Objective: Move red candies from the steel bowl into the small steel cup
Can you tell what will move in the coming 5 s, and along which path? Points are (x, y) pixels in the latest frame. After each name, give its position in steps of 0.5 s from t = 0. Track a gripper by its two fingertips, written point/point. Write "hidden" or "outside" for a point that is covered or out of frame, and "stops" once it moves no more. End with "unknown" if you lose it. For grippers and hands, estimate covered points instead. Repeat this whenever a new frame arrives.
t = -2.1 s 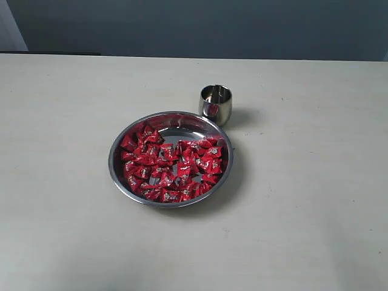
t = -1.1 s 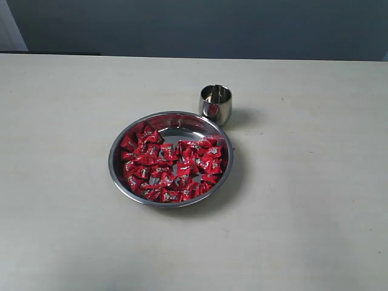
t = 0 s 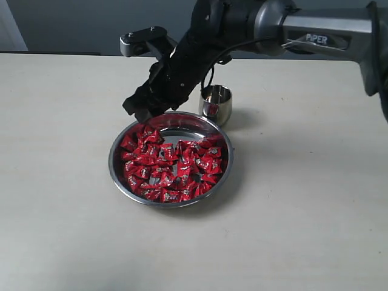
red wrapped candy: (153, 138) (153, 138) (153, 138) (153, 137) (153, 137) (171, 114) (199, 90) (212, 87) hidden hidden hidden
robot's right gripper: (134, 120)/(152, 112) (144, 138)/(161, 130) (145, 135)/(163, 128) (146, 138)/(163, 131) (155, 137)/(156, 137) (166, 72)/(166, 72) (214, 60)/(214, 60) (208, 84)/(217, 81) (173, 86)/(187, 82) (164, 145)/(181, 135) (159, 150)/(176, 140)

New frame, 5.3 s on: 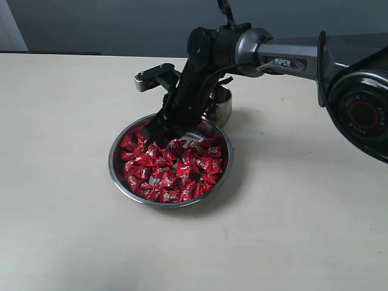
red wrapped candy: (169, 153) (168, 153) (168, 152) (169, 153) (171, 154) (176, 144) (197, 99) (215, 72) (216, 88) (216, 101) (216, 101)
robot's right gripper: (156, 148)/(173, 139) (155, 146)/(173, 137) (152, 154)/(168, 144) (150, 157)/(166, 147) (155, 158)/(170, 147) (159, 150)/(165, 146) (163, 98)/(169, 92) (206, 68)/(213, 66) (202, 86)/(215, 82) (157, 118)/(168, 111) (141, 152)/(153, 143)

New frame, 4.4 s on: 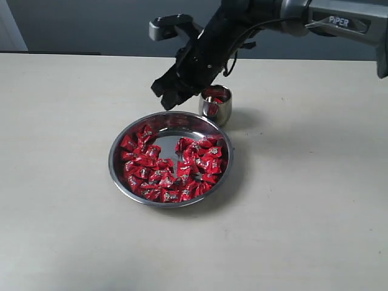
red wrapped candy: (144, 160) (145, 160) (145, 161) (147, 161) (144, 154) (160, 97) (205, 72) (210, 85) (215, 95) hidden hidden
robot's right gripper: (162, 106)/(175, 101) (147, 147)/(159, 139) (131, 162)/(148, 149) (136, 164)/(148, 154) (141, 155)/(141, 155) (156, 94)/(156, 94) (204, 69)/(204, 69) (216, 84)/(217, 84) (194, 86)/(211, 80) (145, 130)/(162, 122) (143, 153)/(161, 142)

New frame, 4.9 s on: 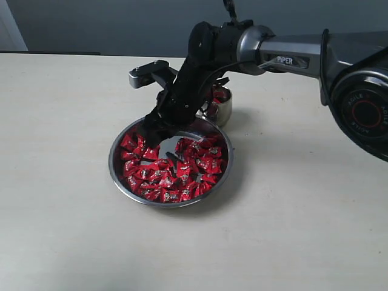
robot's right gripper: (145, 148)/(164, 138) (168, 149)/(185, 135) (176, 151)/(182, 145) (168, 121)/(175, 115) (206, 80)/(214, 75) (206, 81)/(218, 74) (186, 89)/(200, 84) (144, 134)/(163, 123) (141, 148)/(160, 138) (141, 159)/(157, 145) (150, 156)/(156, 150)

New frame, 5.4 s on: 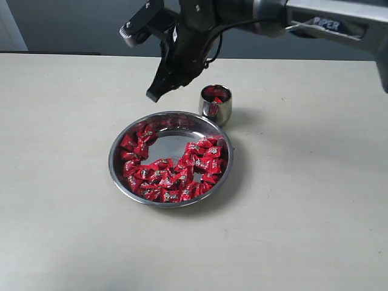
red wrapped candy: hidden (216, 63) (212, 96) hidden hidden hidden hidden hidden hidden hidden hidden
robot's right gripper: (172, 89)/(173, 88) (214, 66)/(214, 66) (208, 90)/(215, 86) (183, 99)/(197, 95) (142, 146)/(159, 134) (148, 173)/(164, 160) (155, 170)/(162, 164) (158, 154)/(158, 154) (136, 162)/(150, 151) (142, 173)/(155, 162) (152, 166)/(152, 166)

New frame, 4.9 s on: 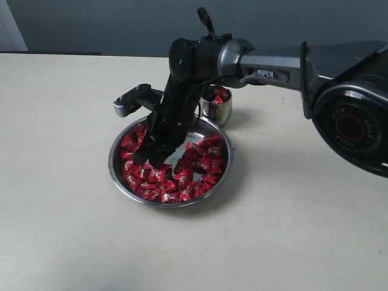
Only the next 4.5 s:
red wrapped candy: (162, 169) (167, 132) (218, 78) (214, 78) (213, 97) stops
red wrapped candy: (156, 176) (155, 179) (155, 179) (155, 179) (155, 179) (155, 180) (154, 181) (153, 182) (166, 151) (200, 102)
robot's right gripper: (151, 170)/(155, 167) (159, 131)/(159, 130) (207, 75)/(208, 75) (203, 70)/(211, 66) (181, 84)/(191, 80) (146, 169)/(161, 157) (143, 180)/(158, 168) (143, 185)/(155, 176) (158, 166)/(160, 164) (194, 93)/(195, 92)

